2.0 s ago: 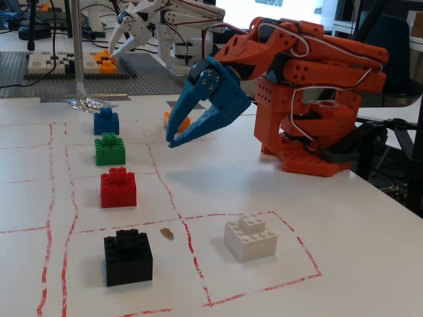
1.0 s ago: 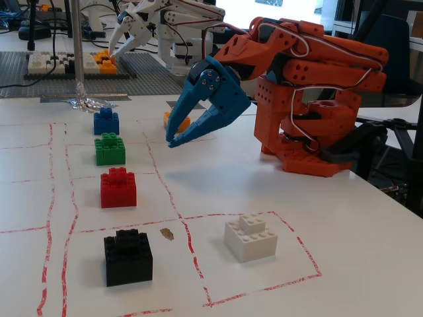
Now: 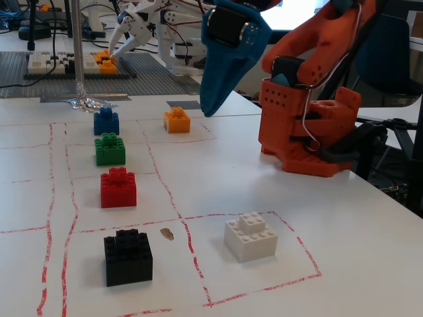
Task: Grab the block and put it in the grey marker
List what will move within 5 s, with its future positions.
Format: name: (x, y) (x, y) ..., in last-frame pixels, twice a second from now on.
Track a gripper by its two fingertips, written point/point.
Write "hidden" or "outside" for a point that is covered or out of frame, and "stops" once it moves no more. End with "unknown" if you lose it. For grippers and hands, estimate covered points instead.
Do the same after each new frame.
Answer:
white lego block: (251, 238) (251, 238) (251, 238) (251, 238) (251, 238) (251, 238) (251, 239) (252, 231) (254, 175) (220, 100) (181, 59)
gripper: (214, 120)/(214, 120) (254, 145)/(254, 145) (272, 168)/(259, 146) (276, 203)/(257, 170) (274, 218)/(250, 184) (266, 229)/(242, 199) (261, 236)/(237, 209) (261, 240)/(244, 220) (267, 190)/(254, 170) (214, 96)/(219, 89) (190, 68)/(206, 66)

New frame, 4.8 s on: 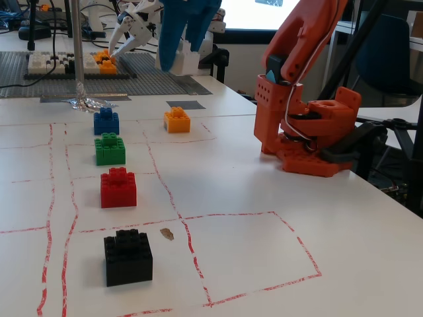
white lego block: (178, 58) (184, 60) (185, 70) (187, 84) (191, 90) (190, 96) (187, 98) stops
gripper: (186, 74)/(201, 71) (195, 63)/(213, 63) (195, 88)/(213, 87) (191, 97)/(207, 97) (199, 101)/(215, 100) (197, 100)/(222, 99) (195, 103)/(227, 102) (192, 56)/(193, 56) (196, 70)/(196, 70) (167, 90)/(167, 90) (158, 114)/(158, 114)

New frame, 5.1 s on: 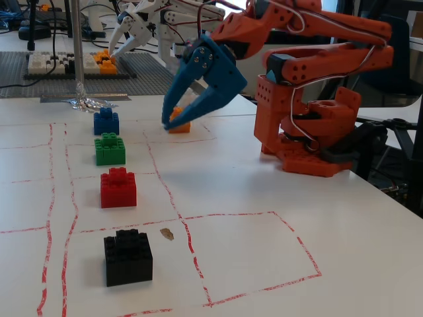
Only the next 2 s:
gripper: (162, 124)/(162, 124) (165, 141)/(165, 141) (168, 145)/(168, 145) stops

